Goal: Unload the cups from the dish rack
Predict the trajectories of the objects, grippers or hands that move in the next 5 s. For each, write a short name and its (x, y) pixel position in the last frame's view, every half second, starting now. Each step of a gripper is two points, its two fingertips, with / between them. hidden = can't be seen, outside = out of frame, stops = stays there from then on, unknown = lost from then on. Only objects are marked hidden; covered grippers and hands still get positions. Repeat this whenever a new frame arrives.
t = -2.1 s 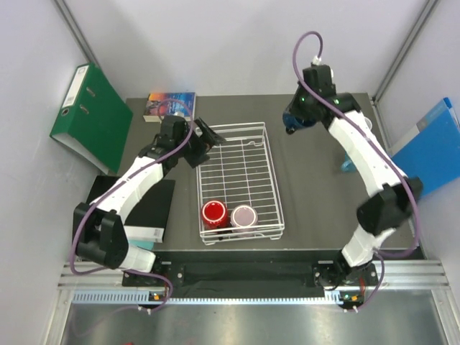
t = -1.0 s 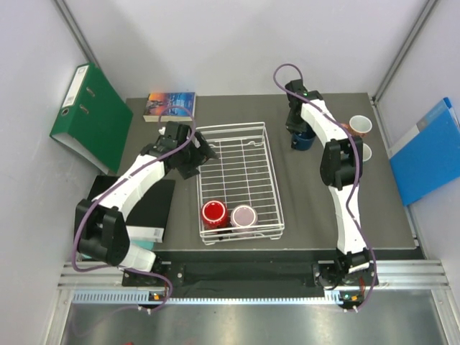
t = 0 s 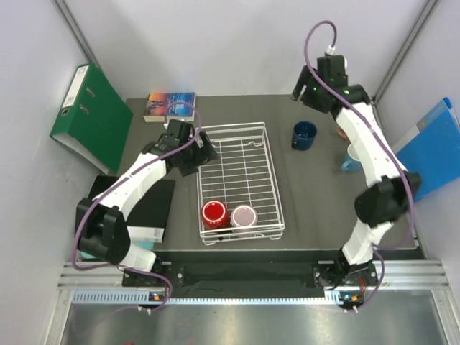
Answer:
pale pink mug: (244, 218) (244, 218) (244, 218) (244, 218) (244, 221) (242, 221) (243, 221) (255, 211) (257, 198) (252, 190) (248, 193)
robot's left gripper: (199, 170)/(219, 158) (218, 177)/(245, 178) (230, 206)/(254, 219) (234, 208)/(256, 222) (241, 211)/(263, 225) (237, 213)/(257, 228) (239, 213)/(258, 229) (248, 202)/(268, 216) (249, 177)/(271, 183) (242, 179)/(266, 184) (238, 181)/(262, 187)
robot's right gripper: (292, 97)/(311, 104) (286, 152)/(306, 154) (288, 162)/(307, 163) (289, 167)/(308, 167) (289, 172)/(308, 172) stops

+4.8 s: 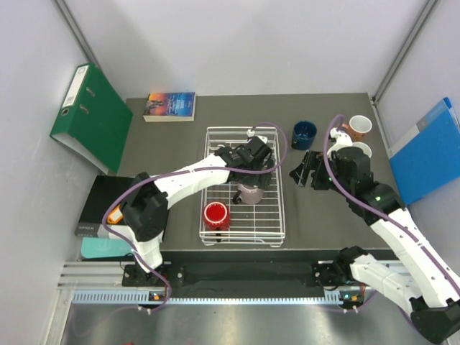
pale pink mug: (250, 192) (247, 194) (247, 195) (249, 196) (251, 188) (252, 173) (260, 168) (262, 165) (271, 156) (294, 149) (309, 149)
robot's left gripper: (240, 180)/(264, 186) (239, 177)/(264, 183) (235, 184)/(260, 190) (239, 185)/(261, 190) (244, 181)/(267, 183) (240, 170)/(255, 162) (251, 166)/(257, 158) (256, 166)/(260, 157) (258, 154)/(263, 146) (221, 148)/(236, 135) (215, 160)/(232, 147)
robot's right gripper: (292, 173)/(311, 174) (291, 173)/(311, 174) (292, 172)/(312, 173) (293, 172)/(313, 173) (296, 170)/(317, 171) (290, 166)/(307, 167) (274, 171)/(284, 170) (262, 166)/(265, 166) (266, 159)/(267, 159) (284, 140)/(286, 140) (305, 147)/(307, 147)

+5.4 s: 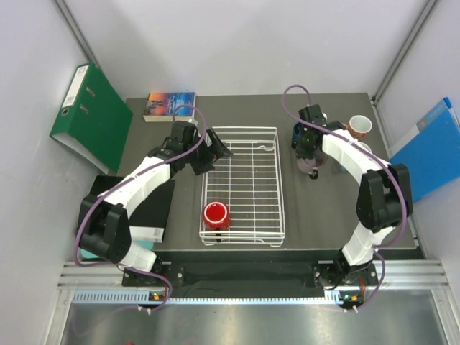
pale pink mug: (310, 160) (305, 158) (303, 156) (303, 156) (302, 155) (301, 155) (300, 154) (299, 157) (296, 163) (296, 163) (307, 163)
robot's left gripper: (214, 167)/(232, 154) (212, 169)/(230, 156) (211, 170)/(229, 158) (211, 170)/(229, 158) (210, 170)/(229, 158) (210, 170)/(229, 159) (210, 171)/(229, 160) (210, 171)/(229, 160) (208, 174)/(226, 162) (201, 172)/(219, 159) (198, 174)/(217, 160)
robot's right gripper: (300, 157)/(301, 158) (294, 156)/(295, 156) (289, 152)/(297, 154) (294, 139)/(308, 142) (318, 157)/(334, 158) (315, 153)/(330, 153) (311, 153)/(315, 153) (312, 155)/(312, 155) (308, 170)/(308, 170) (306, 167)/(306, 167) (320, 169)/(320, 169)

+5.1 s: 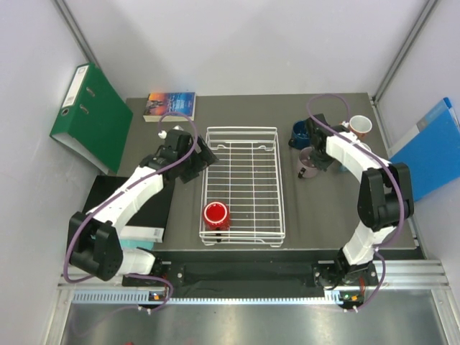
red mug: (216, 216) (216, 216) (216, 216) (216, 216) (216, 216) (216, 216) (217, 217) (221, 219) (227, 218) (234, 214) (248, 186)
robot's left gripper: (199, 174)/(217, 160) (199, 175)/(218, 162) (199, 175)/(218, 161) (197, 169)/(218, 157) (196, 176)/(222, 176) (202, 202)/(230, 203) (202, 214)/(229, 211) (206, 217)/(233, 214) (213, 215)/(238, 212) (218, 212)/(243, 212) (229, 181)/(254, 178)
robot's right gripper: (320, 168)/(320, 168) (317, 162)/(318, 163) (313, 164)/(316, 166) (320, 140)/(326, 144) (307, 152)/(326, 155) (297, 163)/(316, 164) (295, 168)/(314, 168) (295, 170)/(314, 170) (294, 172)/(313, 171) (297, 171)/(317, 172) (302, 168)/(319, 170)

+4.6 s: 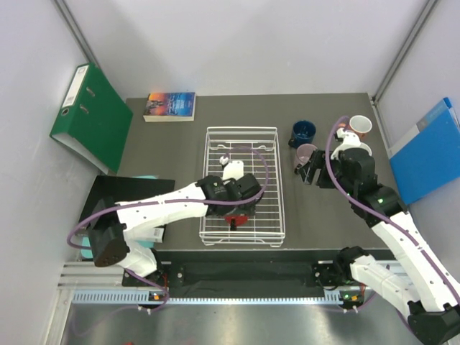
red mug: (236, 213) (249, 180) (257, 167) (261, 164) (267, 167) (274, 166) (287, 173) (303, 183) (310, 190) (312, 188) (311, 185)
robot's left gripper: (222, 207)/(248, 208) (229, 177)/(252, 171) (253, 167)/(259, 159) (262, 165)/(260, 156) (268, 171)/(267, 162) (272, 169)/(271, 160) (251, 160)/(261, 149) (225, 178)/(242, 165) (200, 176)/(219, 160) (189, 177)/(209, 162) (190, 179)/(210, 163)
robot's right gripper: (300, 170)/(320, 171) (300, 168)/(315, 169) (287, 168)/(299, 169) (281, 167)/(290, 167) (266, 166)/(272, 165) (273, 164)/(274, 164) (294, 166)/(296, 166) (316, 176)/(318, 177) (319, 198)/(321, 199) (327, 195)/(328, 196) (321, 192)/(322, 193)

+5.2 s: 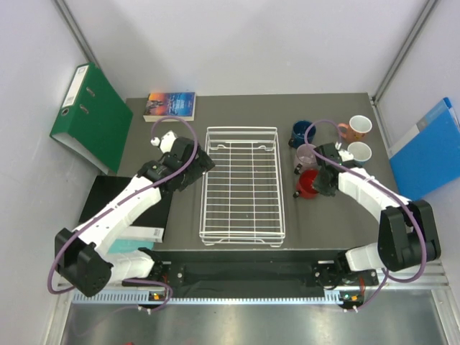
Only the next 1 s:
robot's right gripper: (319, 191)/(321, 192) (318, 189)/(327, 193) (319, 150)/(340, 156)

